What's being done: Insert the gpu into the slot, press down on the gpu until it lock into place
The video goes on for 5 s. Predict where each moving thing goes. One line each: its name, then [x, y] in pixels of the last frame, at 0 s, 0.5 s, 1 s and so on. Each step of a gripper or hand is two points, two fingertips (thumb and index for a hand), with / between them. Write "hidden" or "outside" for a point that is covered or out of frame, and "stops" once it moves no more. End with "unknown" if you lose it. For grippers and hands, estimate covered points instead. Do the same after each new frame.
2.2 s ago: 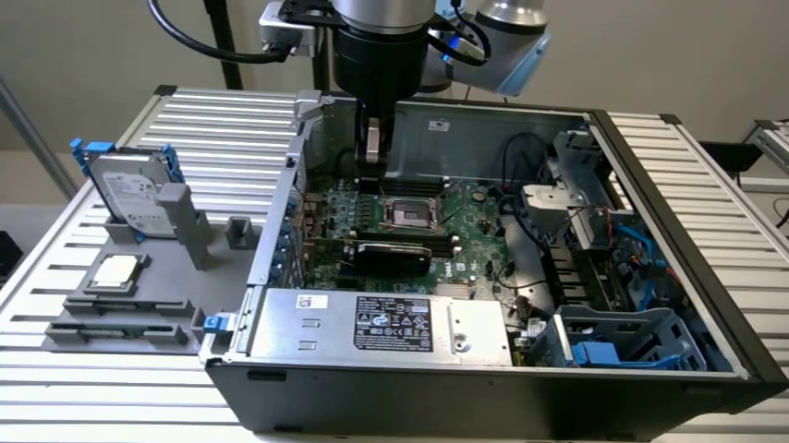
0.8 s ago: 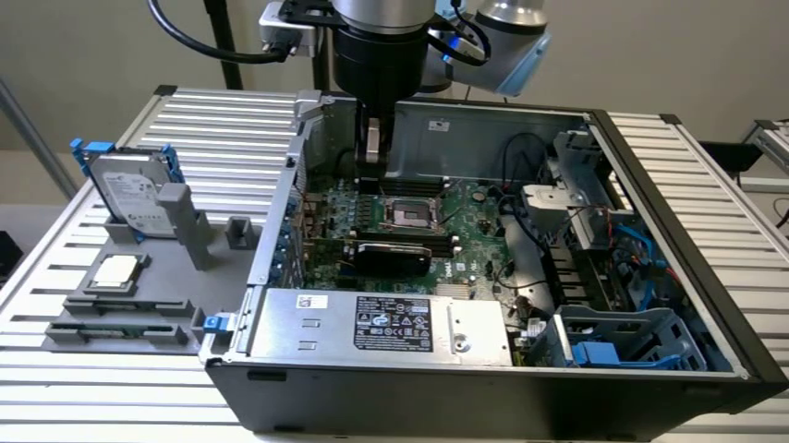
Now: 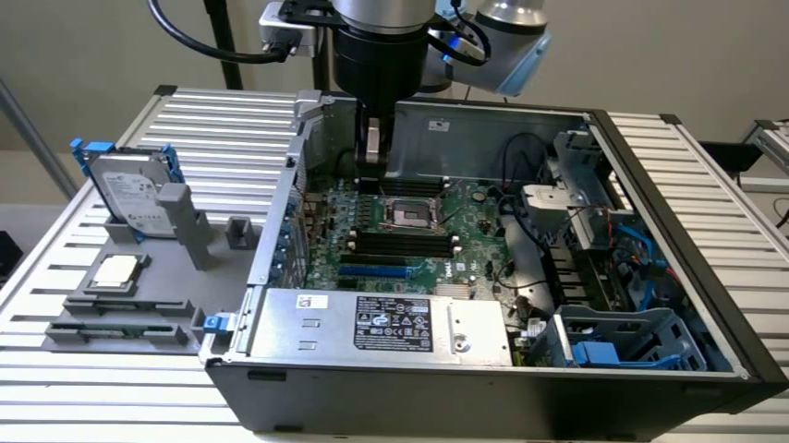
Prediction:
graphics card: hidden hidden hidden [748, 352] [678, 314] hidden hidden hidden hidden hidden hidden
gripper: [370, 186]/[370, 186] [370, 186]/[370, 186] [370, 186]/[370, 186] [370, 185]/[370, 187] [370, 178]/[369, 194] [370, 175]/[369, 196] [370, 175]/[369, 196] [370, 175]/[369, 196] [370, 174]/[369, 195] [370, 161]/[369, 182] [371, 161]/[370, 182]

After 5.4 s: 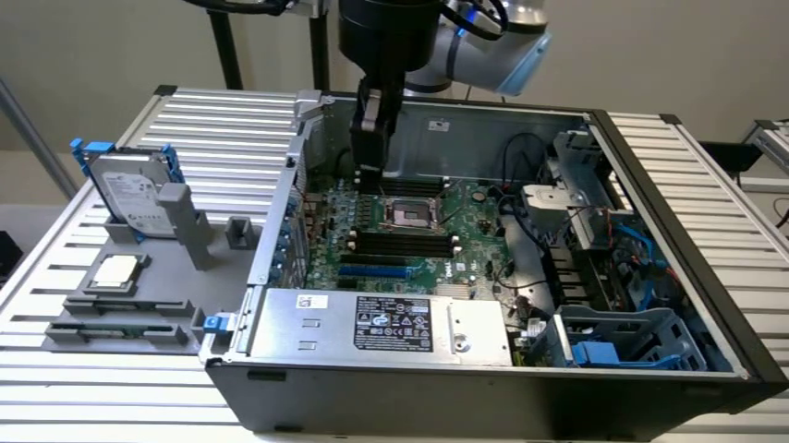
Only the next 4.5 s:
graphics card: hidden hidden hidden [710, 330] [595, 259] [496, 201] [466, 157] [468, 143] [450, 147] [432, 154]
human hand: outside outside outside outside [637, 232]/[633, 226] [533, 177]/[527, 189] [484, 150]/[453, 150] [513, 123]/[425, 119] [481, 130]/[417, 127] [443, 143]/[415, 140]
gripper: [376, 158]/[372, 178] [391, 151]/[377, 169] [407, 143]/[385, 157] [424, 136]/[394, 143] [440, 130]/[406, 130] [447, 127]/[413, 124] [447, 127]/[413, 123] [430, 126]/[429, 126] stops

